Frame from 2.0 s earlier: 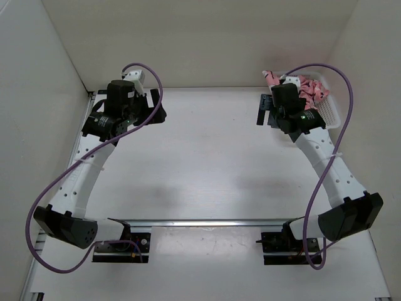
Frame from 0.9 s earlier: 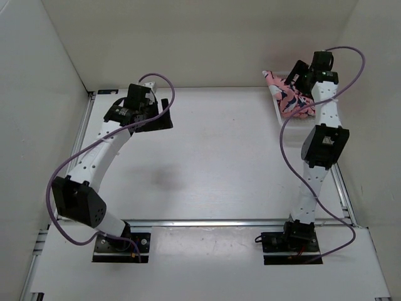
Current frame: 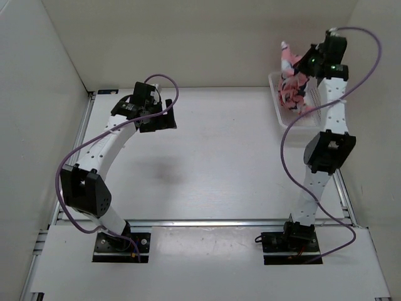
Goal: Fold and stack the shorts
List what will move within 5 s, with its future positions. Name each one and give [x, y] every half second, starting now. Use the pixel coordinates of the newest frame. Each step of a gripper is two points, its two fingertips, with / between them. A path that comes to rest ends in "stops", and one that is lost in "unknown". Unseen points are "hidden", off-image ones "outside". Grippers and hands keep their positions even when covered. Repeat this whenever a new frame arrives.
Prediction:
pink shark-print shorts: [293, 82] [253, 68] [205, 145] [203, 148] [203, 148] [204, 130] [202, 100] [205, 135] [205, 135] [206, 132] [209, 127]
robot's left gripper: [155, 130]/[175, 126] [108, 94]/[130, 85] [151, 129]/[153, 129] [154, 180]/[172, 172] [168, 175]/[168, 175] [155, 119]/[155, 119] [133, 112]/[133, 111] [136, 167]/[138, 166] [137, 175]/[151, 164] [149, 167]/[149, 167] [150, 156]/[150, 156]
robot's right gripper: [294, 65]/[294, 65] [267, 34]/[267, 34] [249, 121]/[253, 122] [248, 168]/[262, 174] [243, 166]/[253, 172] [246, 111]/[246, 111] [258, 97]/[259, 97] [268, 148]/[270, 150] [249, 169]/[262, 178] [245, 168]/[252, 175] [253, 142]/[253, 142]

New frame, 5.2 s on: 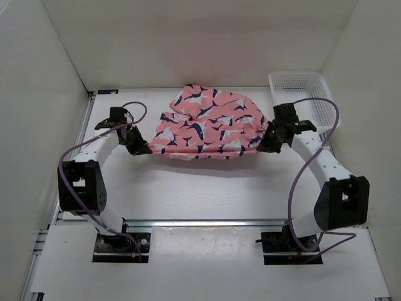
pink shark-print shorts: [210, 125] [212, 135] [213, 139] [213, 139] [212, 137] [210, 134] [207, 131] [210, 128] [215, 133] stops
robot's left gripper: [151, 152]/[151, 152] [154, 155]/[154, 155] [155, 155]/[155, 155] [156, 154]/[156, 154] [156, 152]/[156, 152] [156, 152]/[156, 152] [156, 153]/[156, 153] [155, 147]/[155, 147] [162, 156]/[162, 156] stops
robot's right gripper: [259, 149]/[259, 149] [254, 150]/[261, 154] [258, 177]/[265, 182] [251, 180]/[256, 184] [248, 173]/[255, 178] [243, 168]/[249, 173] [242, 162]/[242, 162] [259, 151]/[259, 151] [257, 166]/[267, 171] [252, 178]/[260, 185] [253, 171]/[253, 171]

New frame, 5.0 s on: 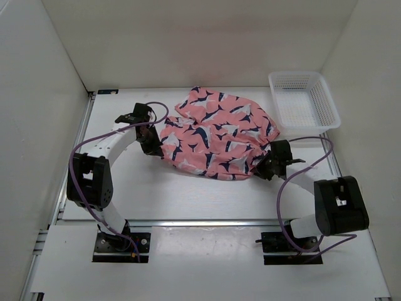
pink shark-print shorts: [218, 135] [215, 114] [199, 115] [169, 148] [151, 175] [148, 181] [144, 176] [145, 176] [149, 174] [173, 173] [177, 172]
robot's left gripper: [163, 155]/[163, 155] [152, 106]/[152, 106] [101, 75]/[101, 75] [98, 88]/[98, 88] [129, 84]/[129, 84] [125, 88]/[125, 88] [110, 89]/[110, 89] [110, 95]/[110, 95] [108, 98]/[108, 98] [130, 111]/[130, 111] [141, 110]/[141, 110]
robot's right gripper: [252, 170]/[254, 172] [263, 112]/[263, 112] [285, 85]/[285, 85] [289, 111]/[289, 111] [264, 126]/[264, 126] [225, 128]/[226, 128] [177, 139]/[189, 138] [161, 149]/[172, 146] [175, 144]/[175, 144] [232, 140]/[232, 140] [229, 135]/[233, 136]

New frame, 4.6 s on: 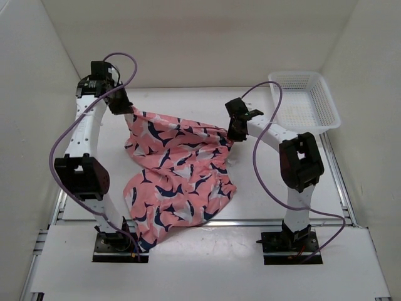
pink shark-print shorts: [177, 172] [177, 172] [177, 172] [178, 171] [195, 135] [197, 103] [201, 126] [206, 147] [206, 147] [203, 141] [198, 125]
robot's left gripper: [133, 111]/[133, 111] [141, 110]/[141, 110] [141, 110]/[141, 110] [141, 108]/[141, 108] [142, 78]/[142, 78] [127, 55]/[127, 55] [155, 159]/[155, 159] [151, 161]/[151, 161] [151, 161]/[151, 161] [150, 161]/[150, 161] [139, 115]/[139, 115]
robot's right gripper: [231, 139]/[234, 140] [227, 133]/[233, 134] [228, 139]/[235, 139] [226, 136]/[226, 136] [253, 98]/[253, 98] [266, 70]/[266, 70] [270, 142]/[276, 144] [253, 177]/[259, 184] [243, 186]/[250, 195] [237, 182]/[239, 184] [256, 119]/[256, 119]

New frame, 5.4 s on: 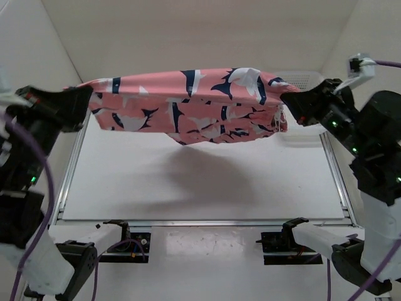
pink shark-print shorts: [191, 105] [183, 146] [187, 153] [190, 149] [195, 158] [204, 170] [212, 179] [215, 182] [216, 180] [216, 178] [193, 157]
robot's left gripper: [86, 83]/[86, 83] [76, 97]/[76, 97] [134, 78]/[134, 78] [138, 88]/[138, 88] [142, 110]/[142, 110] [164, 169]/[164, 169] [175, 201]/[175, 201] [171, 217]/[191, 219] [165, 210]/[185, 206] [172, 197]/[172, 197] [140, 151]/[155, 144]
robot's right gripper: [285, 93]/[285, 93] [289, 111]/[289, 111] [251, 116]/[251, 116] [236, 111]/[236, 111] [241, 127]/[241, 127] [261, 144]/[261, 144] [271, 166]/[271, 166] [273, 166]/[281, 170] [269, 170]/[281, 176] [264, 174]/[266, 175] [238, 173]/[257, 180]

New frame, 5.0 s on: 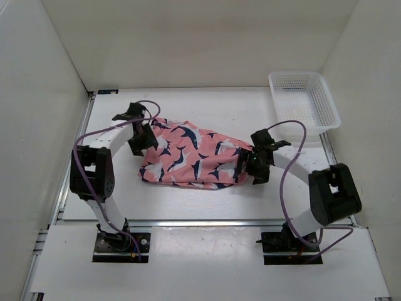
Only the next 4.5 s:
pink shark-print shorts: [193, 157] [195, 157] [197, 157] [197, 157] [196, 156] [207, 153] [216, 150] [214, 150] [211, 151] [206, 150]
robot's left gripper: [144, 155]/[156, 149] [150, 139]/[156, 136] [154, 157]/[160, 155] [152, 156]/[158, 154] [144, 159]/[151, 156] [157, 159]/[157, 159] [179, 167]/[179, 167] [167, 155]/[169, 153] [169, 157]/[169, 157] [171, 156]/[171, 156]
robot's right gripper: [235, 176]/[253, 182] [248, 155]/[265, 161] [253, 163]/[261, 166] [249, 161]/[262, 167] [251, 162]/[251, 162] [260, 149]/[260, 149] [261, 126]/[261, 126] [258, 127]/[259, 127] [254, 125]/[254, 125] [211, 129]/[211, 129]

